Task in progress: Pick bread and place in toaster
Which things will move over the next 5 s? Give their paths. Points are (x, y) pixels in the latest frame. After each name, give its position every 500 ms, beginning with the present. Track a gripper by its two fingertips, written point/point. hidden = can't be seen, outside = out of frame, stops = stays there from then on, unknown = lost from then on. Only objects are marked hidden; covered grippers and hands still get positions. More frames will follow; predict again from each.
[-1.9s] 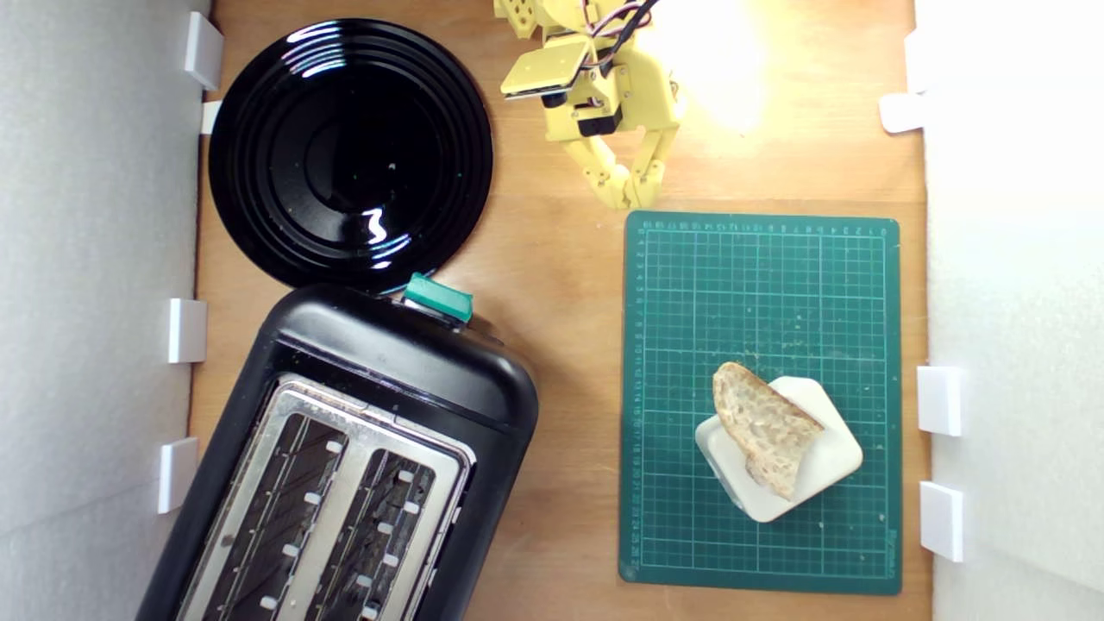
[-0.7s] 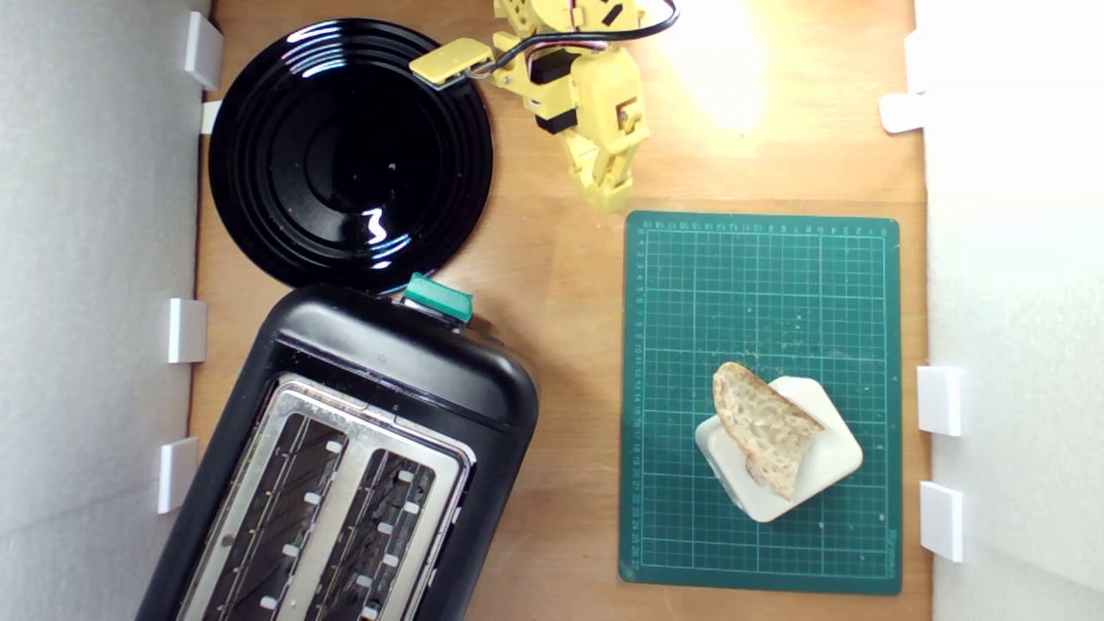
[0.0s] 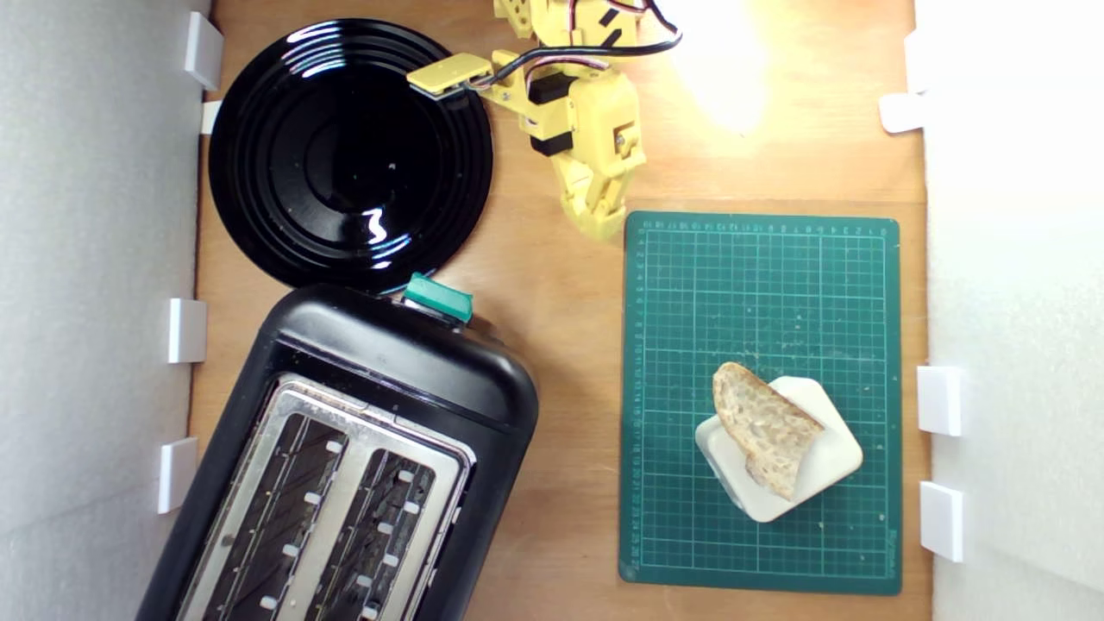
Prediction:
robot's right gripper: (587, 234)/(586, 233) (604, 273)/(604, 272) (648, 277)/(647, 276) (649, 275)/(648, 274) (657, 277)/(655, 276) (665, 295)/(664, 295) (682, 301)/(681, 301) (695, 315)/(688, 315) (715, 341)/(690, 337) (726, 359)/(694, 351) (744, 370)/(711, 361)

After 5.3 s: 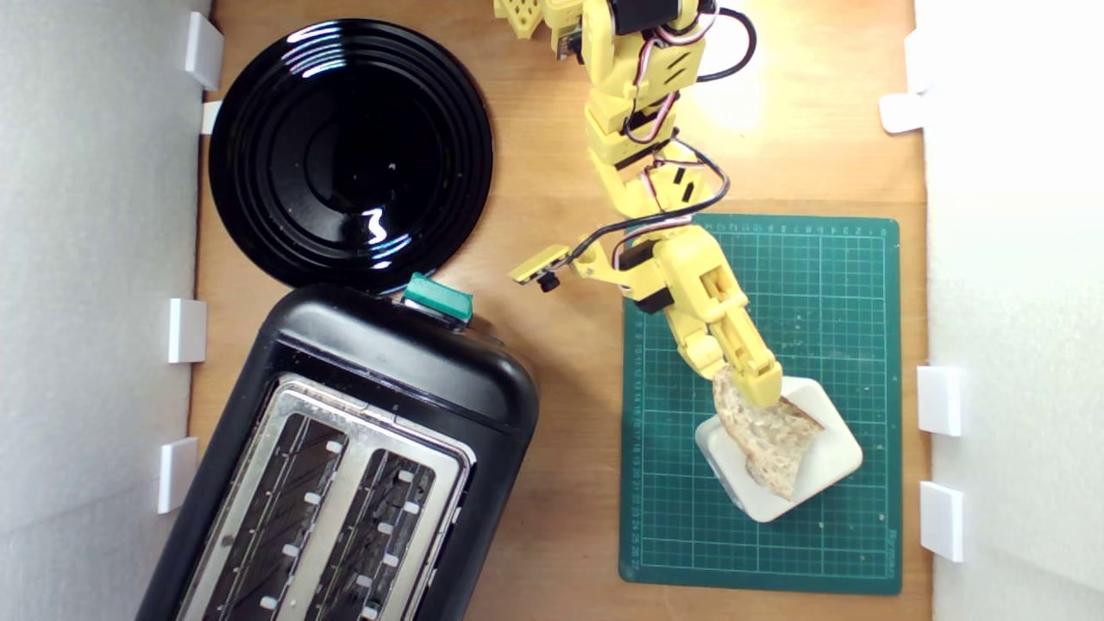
slice of bread: (768, 428) (768, 428) (770, 431) (788, 449) (807, 468) (752, 428) (687, 389) (593, 369) (500, 350) (414, 354) (328, 371)
robot's right gripper: (753, 380)/(718, 372) (759, 390)/(724, 384) (741, 377)/(726, 375) (732, 367)/(724, 366) (768, 404)/(758, 405) (741, 407)/(721, 402) (705, 371)/(676, 362) (658, 285)/(623, 277) (537, 276)/(500, 264) (440, 278)/(403, 262) (386, 312)/(349, 293)

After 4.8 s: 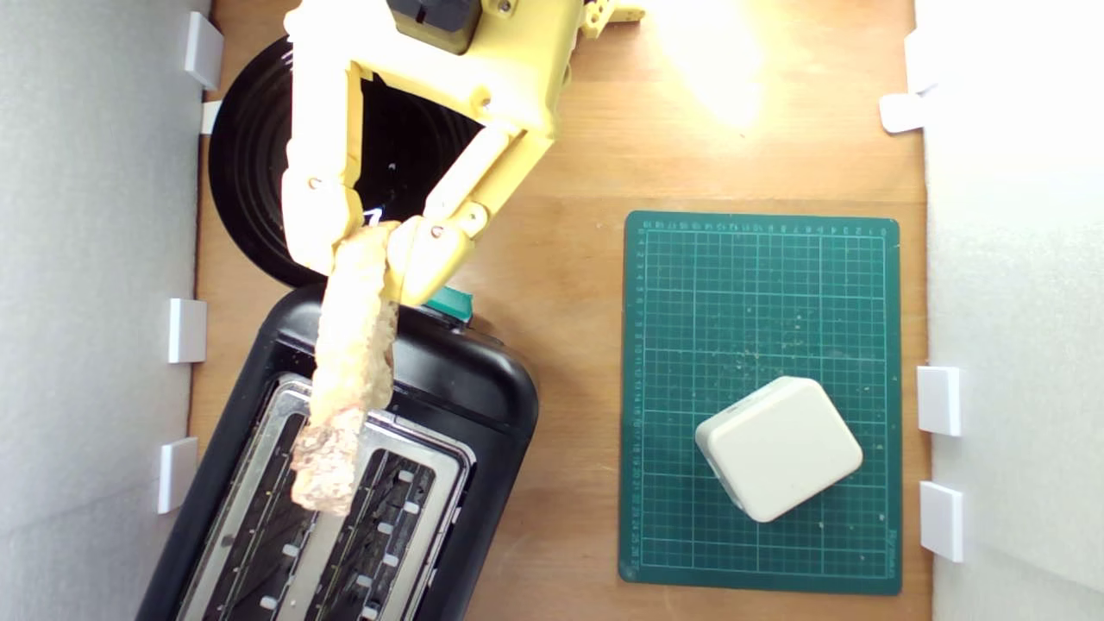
slice of bread: (348, 367) (298, 376) (262, 395) (247, 417) (247, 423) (243, 431) (252, 442) (267, 450) (281, 452) (282, 467) (288, 484)
robot's right gripper: (377, 300)/(340, 281) (338, 333)/(306, 314) (289, 364)/(260, 344) (270, 396)/(243, 376) (265, 405)/(240, 385) (263, 409)/(241, 389) (254, 420)/(232, 399) (278, 430)/(255, 411) (287, 441)/(265, 422) (293, 457)/(273, 437) (295, 466)/(276, 447)

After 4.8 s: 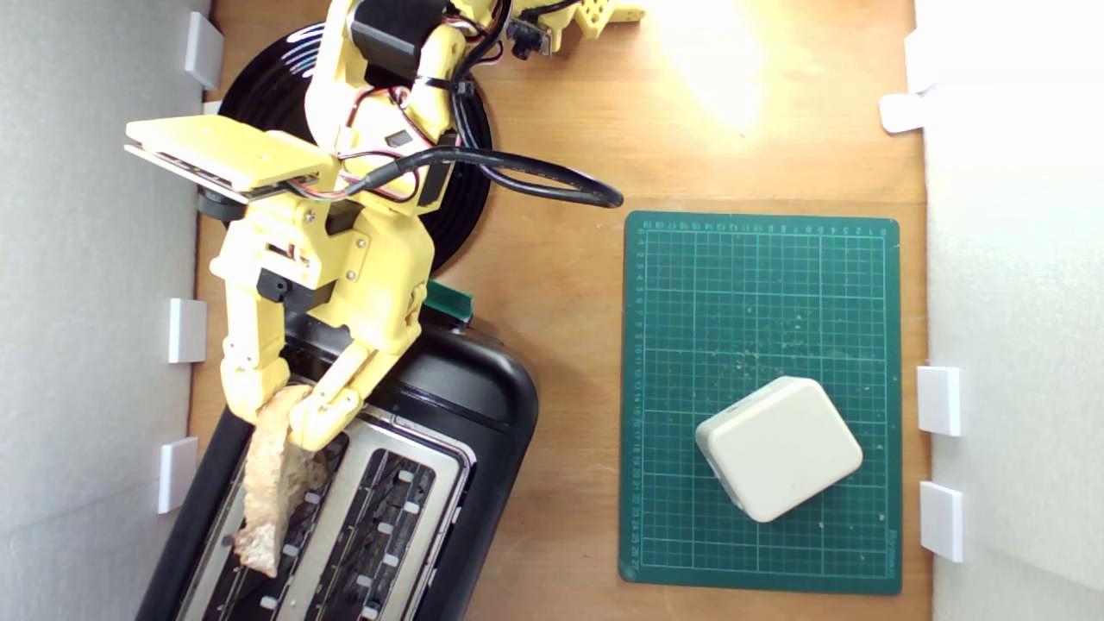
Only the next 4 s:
slice of bread: (283, 476) (296, 497) (302, 505) stops
robot's right gripper: (294, 463)/(275, 444) (298, 478)/(269, 450) (304, 496)/(257, 450) (371, 376)/(354, 357) (578, 297)/(554, 278) (576, 286)/(556, 265) (565, 258)/(558, 250) (564, 216)/(561, 213) (564, 206)/(562, 203)

